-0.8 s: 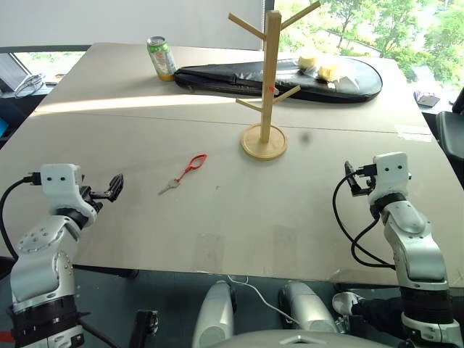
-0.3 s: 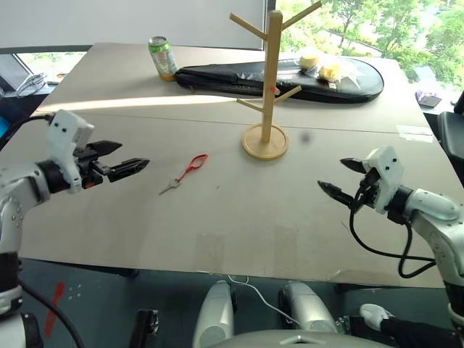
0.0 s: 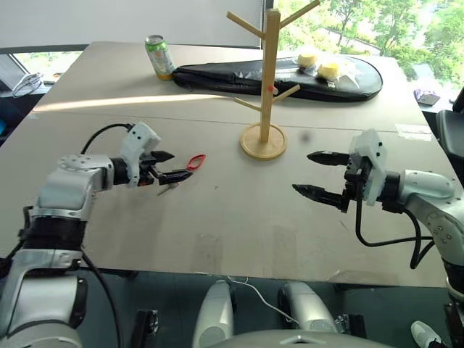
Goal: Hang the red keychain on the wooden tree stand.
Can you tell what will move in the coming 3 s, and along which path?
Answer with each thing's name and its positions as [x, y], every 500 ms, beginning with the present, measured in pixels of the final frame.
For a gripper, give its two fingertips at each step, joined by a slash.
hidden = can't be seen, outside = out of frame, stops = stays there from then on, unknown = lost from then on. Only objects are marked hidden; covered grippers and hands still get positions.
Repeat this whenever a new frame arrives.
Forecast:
red keychain with key: [185, 173] [185, 172] [187, 170] [221, 149] [260, 116] [272, 106] [268, 108]
left gripper: [175, 156]/[193, 173] [184, 161]/[193, 171] [191, 163]/[194, 168] [222, 145]/[224, 151] [254, 112]/[257, 117] [263, 101]/[265, 106] [225, 98]/[240, 118]
right gripper: [307, 156]/[292, 186] [304, 157]/[289, 187] [305, 154]/[288, 184] [326, 129]/[300, 157] [337, 116]/[305, 145] [342, 115]/[308, 143] [342, 119]/[312, 147]

